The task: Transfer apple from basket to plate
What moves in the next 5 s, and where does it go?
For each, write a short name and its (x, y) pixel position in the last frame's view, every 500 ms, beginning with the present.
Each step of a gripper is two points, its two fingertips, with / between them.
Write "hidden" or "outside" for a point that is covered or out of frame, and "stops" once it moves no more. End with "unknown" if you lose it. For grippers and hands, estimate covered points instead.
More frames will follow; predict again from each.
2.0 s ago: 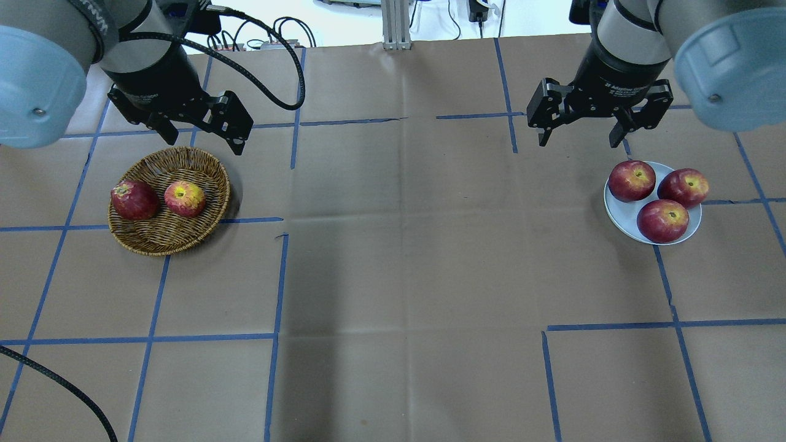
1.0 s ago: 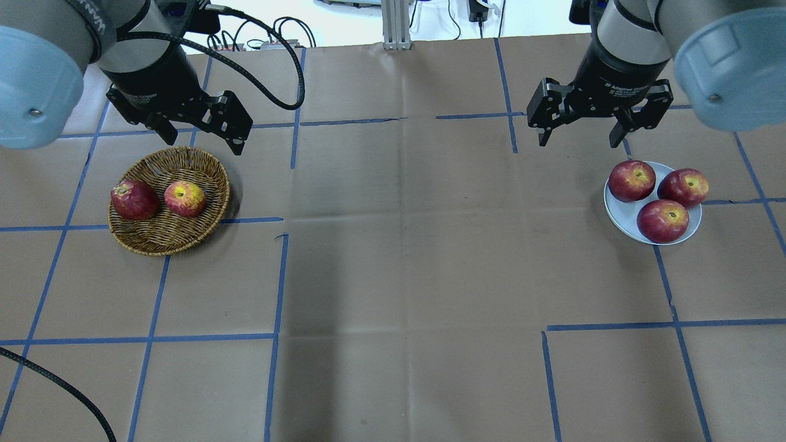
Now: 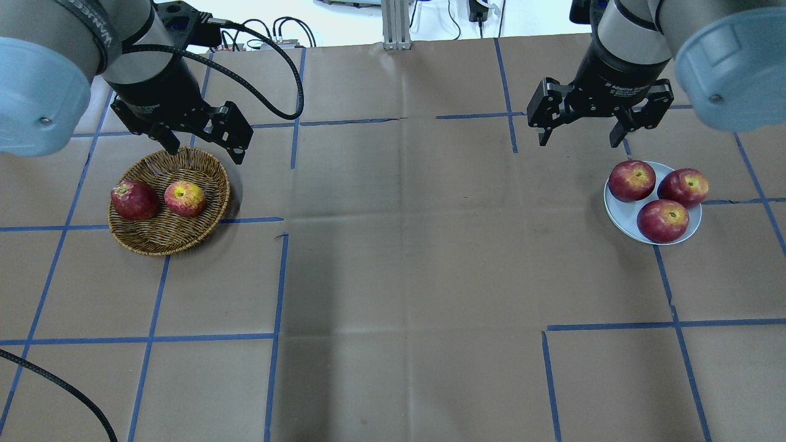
red-yellow apple: (184, 198) (184, 198) (184, 198) (185, 199) (187, 200) (188, 200) (191, 199) (238, 179) (295, 173) (374, 192) (404, 206)
robot's left gripper: (179, 150)/(239, 158) (175, 156)/(232, 164) (158, 159)/(202, 173) (163, 181)/(201, 195) (169, 189)/(204, 203) (171, 189)/(206, 203) (177, 194)/(205, 204) (199, 178)/(223, 185) (296, 167)/(323, 169) (378, 190)/(404, 191) (391, 203)/(416, 204)

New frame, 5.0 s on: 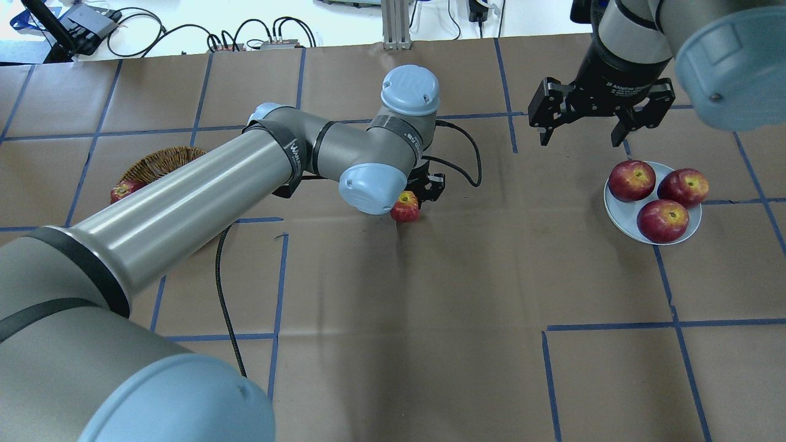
robot's left gripper: (391, 202)/(416, 204) (390, 205)/(416, 207) (382, 195)/(426, 197) (347, 153)/(400, 157) (221, 134)/(286, 141) (161, 131)/(229, 137) stops
robot's right gripper: (546, 140)/(611, 141) (548, 140)/(613, 141) (547, 140)/(613, 141) (547, 140)/(613, 141) (547, 139)/(612, 140) (508, 122)/(572, 123) (418, 130)/(474, 133) (378, 160)/(426, 162) (381, 186)/(426, 188) (388, 201)/(431, 202) (391, 209)/(430, 210)

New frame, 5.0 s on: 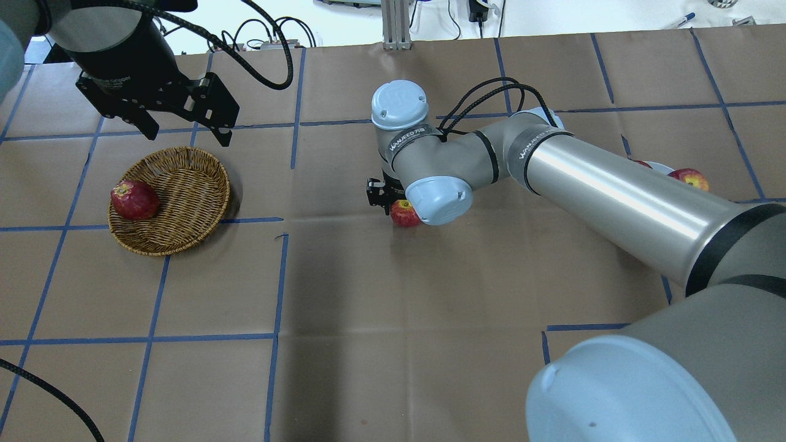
red-yellow apple: (407, 210) (410, 199) (476, 168) (547, 141) (591, 153) (636, 166) (678, 178) stops
robot's right gripper: (391, 209)/(430, 210) (398, 201)/(424, 202) (427, 168)/(456, 170) (543, 137)/(575, 135) (652, 139)/(684, 134) (668, 168)/(697, 162) (660, 181)/(687, 177) (659, 183)/(686, 179) (659, 180)/(700, 173) (666, 157)/(715, 147) (622, 129)/(680, 120)

